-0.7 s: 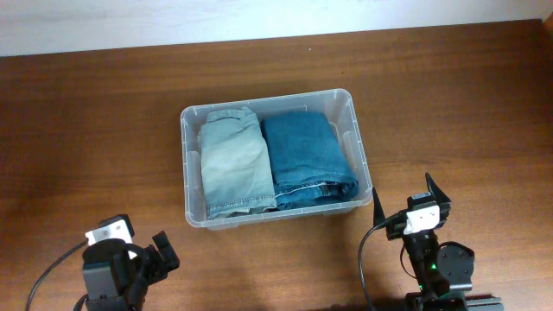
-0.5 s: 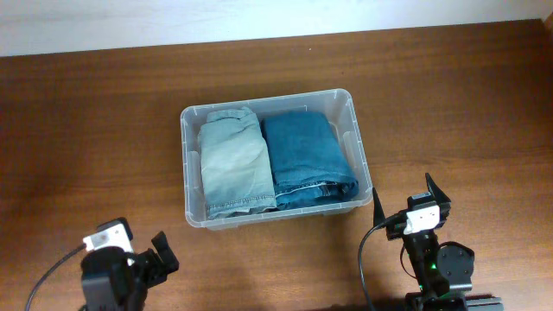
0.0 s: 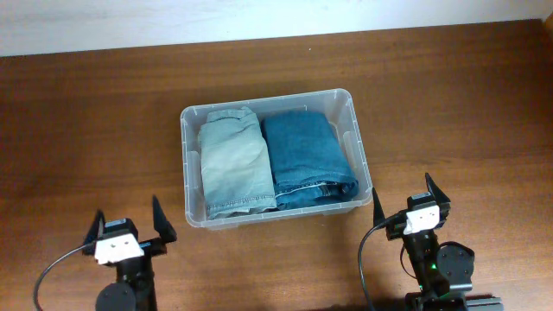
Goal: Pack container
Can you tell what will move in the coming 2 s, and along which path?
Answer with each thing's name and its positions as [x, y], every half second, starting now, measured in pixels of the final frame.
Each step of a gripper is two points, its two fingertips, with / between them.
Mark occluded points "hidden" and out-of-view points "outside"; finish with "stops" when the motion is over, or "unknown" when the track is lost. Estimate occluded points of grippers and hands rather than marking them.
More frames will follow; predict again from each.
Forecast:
robot's left gripper: [102, 209]/[153, 197] [123, 207]/[172, 202] stops

